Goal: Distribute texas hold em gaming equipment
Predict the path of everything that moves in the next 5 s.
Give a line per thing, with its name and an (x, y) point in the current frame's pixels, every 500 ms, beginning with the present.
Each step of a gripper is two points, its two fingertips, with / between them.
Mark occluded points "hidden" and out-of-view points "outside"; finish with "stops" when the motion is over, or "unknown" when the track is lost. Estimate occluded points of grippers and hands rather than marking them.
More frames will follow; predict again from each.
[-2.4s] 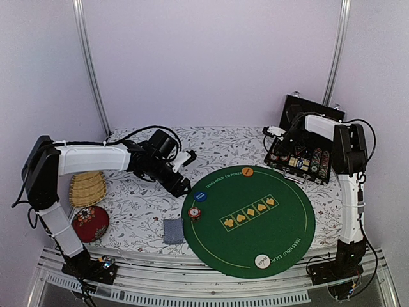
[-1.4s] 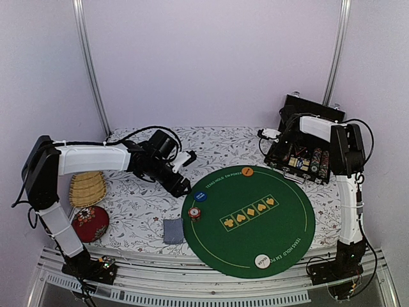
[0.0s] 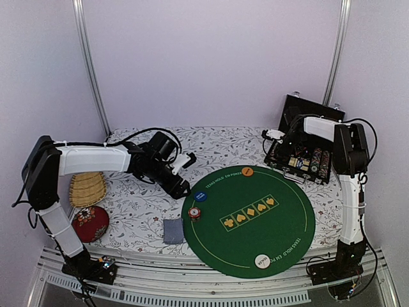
robot's left gripper: (176, 182)/(189, 194) (176, 184)/(189, 196) (176, 185)/(189, 197) (175, 186)/(188, 198) (174, 189)/(187, 201) (174, 189)/(187, 201) (174, 189)/(187, 201) (174, 189)/(187, 201) (173, 190)/(186, 202) (173, 190)/(186, 202) (173, 186)/(186, 198)

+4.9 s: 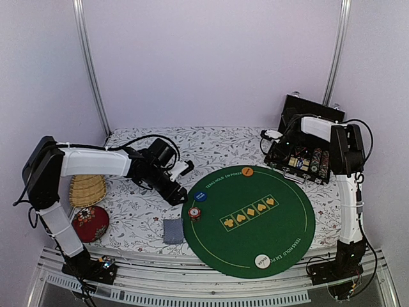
red poker chip stack: hidden (269, 133) (229, 176) hidden hidden hidden hidden hidden hidden hidden hidden
red and white poker chip: hidden (268, 133) (228, 176) hidden hidden hidden hidden hidden hidden hidden hidden
robot's left gripper: (173, 189)/(186, 201) (172, 170)/(186, 183) (199, 163)/(212, 186) (221, 183)/(227, 200) (223, 192)/(227, 203) (224, 194)/(227, 202) (225, 194)/(228, 202) (235, 187)/(239, 196) (232, 188)/(235, 196) (233, 189)/(236, 197) (229, 192)/(232, 199)
robot's right gripper: (272, 158)/(276, 153) (270, 133)/(275, 131) (230, 174)/(235, 176) (221, 194)/(225, 198) (221, 194)/(225, 198) (222, 194)/(226, 198) (230, 193)/(235, 199) (243, 187)/(249, 192) (246, 194)/(251, 199) (243, 193)/(249, 198) (233, 191)/(239, 194)

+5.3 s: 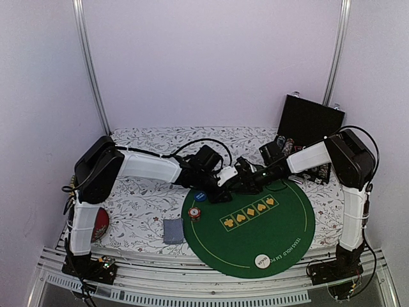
robot's left gripper: (226, 191)/(230, 198) (224, 190)/(228, 198) (222, 190)/(226, 197) (232, 175)/(237, 183) (224, 181)/(228, 189) (203, 169)/(209, 175) (185, 164)/(192, 169) (183, 167)/(190, 171) (183, 167)/(190, 171) (195, 169)/(201, 174) (221, 178)/(227, 184)
robot's right gripper: (230, 189)/(237, 193) (225, 189)/(233, 191) (223, 188)/(231, 189) (224, 185)/(235, 183) (242, 181)/(253, 180) (234, 187)/(245, 184) (210, 195)/(220, 187) (216, 196)/(223, 190) (229, 193)/(236, 187) (255, 178)/(262, 174) (261, 177)/(270, 173)

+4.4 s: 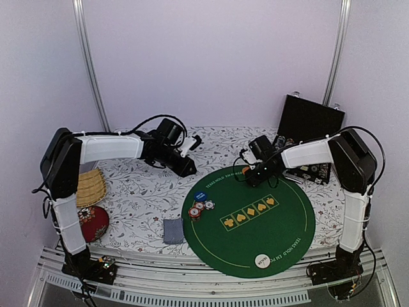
robot's left gripper: (188, 167)/(195, 172) (216, 176)/(222, 181) (222, 181)/(228, 186) (221, 179)/(230, 189) (222, 166)/(235, 180) (165, 137)/(184, 149) (138, 146)/(158, 157) (138, 152)/(157, 162) stops
robot's right gripper: (250, 181)/(257, 177) (260, 176)/(268, 173) (263, 171)/(273, 167) (262, 168)/(273, 163) (260, 166)/(271, 161) (225, 151)/(245, 144) (206, 181)/(225, 171) (213, 185)/(226, 178) (219, 188)/(234, 181) (220, 185)/(228, 181) (230, 179)/(237, 175)

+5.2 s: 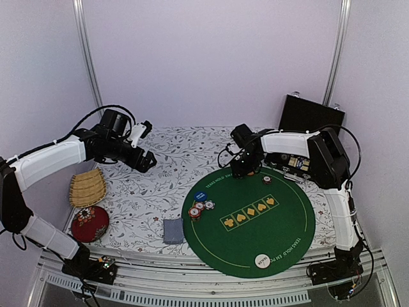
robot's right gripper: (236, 176)/(243, 172) (234, 177)/(245, 171) (226, 167)/(239, 158) (285, 135)/(297, 128) (313, 162)/(321, 154) (313, 167)/(318, 161) (309, 171)/(314, 165) (310, 170)/(316, 163) (312, 169)/(318, 161) (311, 168)/(317, 162) (310, 171)/(316, 164)

